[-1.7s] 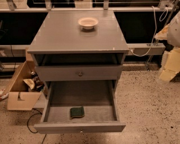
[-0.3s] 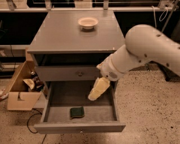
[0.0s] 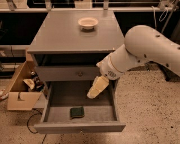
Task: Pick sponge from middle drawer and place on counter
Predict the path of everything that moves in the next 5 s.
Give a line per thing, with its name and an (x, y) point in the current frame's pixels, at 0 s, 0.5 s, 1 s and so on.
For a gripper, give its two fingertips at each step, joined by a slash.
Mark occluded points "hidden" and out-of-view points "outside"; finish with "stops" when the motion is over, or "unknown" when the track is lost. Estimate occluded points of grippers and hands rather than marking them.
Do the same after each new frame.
robot gripper with yellow fingers: (90, 97)/(90, 91) (89, 101)/(89, 95) (86, 107)/(86, 100) (82, 113)/(83, 105) (79, 120)/(80, 111) (78, 120)/(79, 110) (78, 119)/(79, 109) (77, 118)/(78, 108) (76, 120)/(77, 109) (75, 118)/(76, 109) (75, 116)/(75, 106)

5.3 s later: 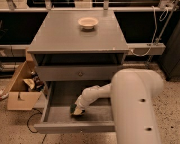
green and yellow sponge: (77, 110) (78, 107) (77, 106) (79, 99) (82, 89) (82, 81) (81, 74) (73, 54) (72, 40) (73, 34) (74, 33)
robot gripper with yellow fingers: (74, 114)/(75, 105) (75, 112)/(76, 101) (76, 111)/(76, 100) (78, 105)/(78, 93) (82, 95)/(81, 82) (81, 88)/(80, 74) (81, 80)/(78, 66) (74, 60)/(70, 46) (72, 46)/(68, 33) (73, 39)/(69, 28) (74, 38)/(71, 28)

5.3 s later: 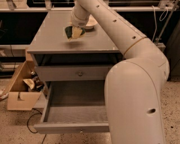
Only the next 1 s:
green and yellow sponge: (75, 32) (74, 35) (74, 43)
robot gripper with yellow fingers: (75, 38)/(72, 27) (75, 38)/(72, 28) (77, 42)/(76, 29)

